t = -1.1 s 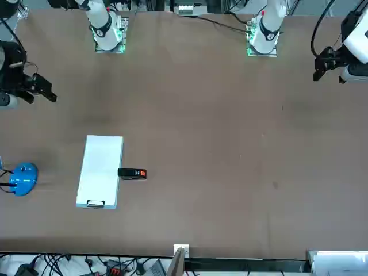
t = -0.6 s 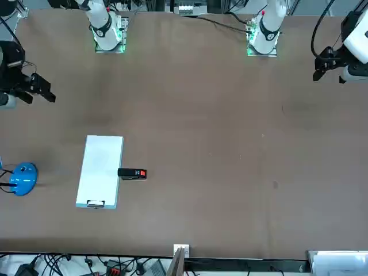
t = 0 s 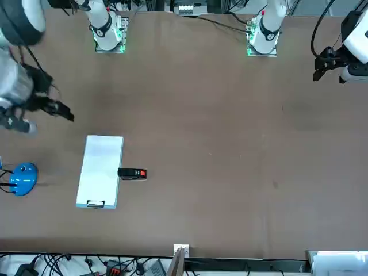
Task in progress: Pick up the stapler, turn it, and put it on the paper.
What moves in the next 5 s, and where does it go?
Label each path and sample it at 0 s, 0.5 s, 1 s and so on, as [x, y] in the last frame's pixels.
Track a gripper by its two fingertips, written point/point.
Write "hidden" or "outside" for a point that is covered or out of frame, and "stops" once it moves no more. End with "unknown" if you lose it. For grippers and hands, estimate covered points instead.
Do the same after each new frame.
black stapler: [132, 174] [132, 174] [132, 174] [132, 174] [132, 174] [132, 174] [132, 174] [132, 174] [132, 174] [132, 175] [124, 170]
left gripper: [73, 120]/[55, 114] [96, 151]/[87, 140] [106, 168]/[105, 152] [107, 176]/[109, 158] [109, 183]/[112, 163] [114, 187]/[118, 167] [122, 190]/[124, 170] [126, 188]/[128, 169] [127, 184]/[128, 170] [128, 182]/[128, 171] [121, 176]/[120, 167]

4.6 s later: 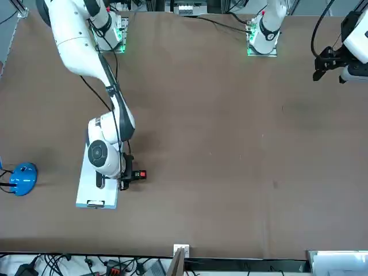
black stapler: [132, 175] [122, 168] [111, 161] [101, 154] [97, 161] [96, 166] stops
left gripper: [128, 182]/[128, 171] [119, 174]/[117, 165] [110, 167]/[105, 160] [102, 160]/[94, 155] [99, 164]/[90, 162] [99, 168]/[89, 166] [101, 169]/[91, 168] [102, 168]/[92, 167] [103, 166]/[90, 165] [101, 162]/[85, 166] [81, 148]/[61, 152]

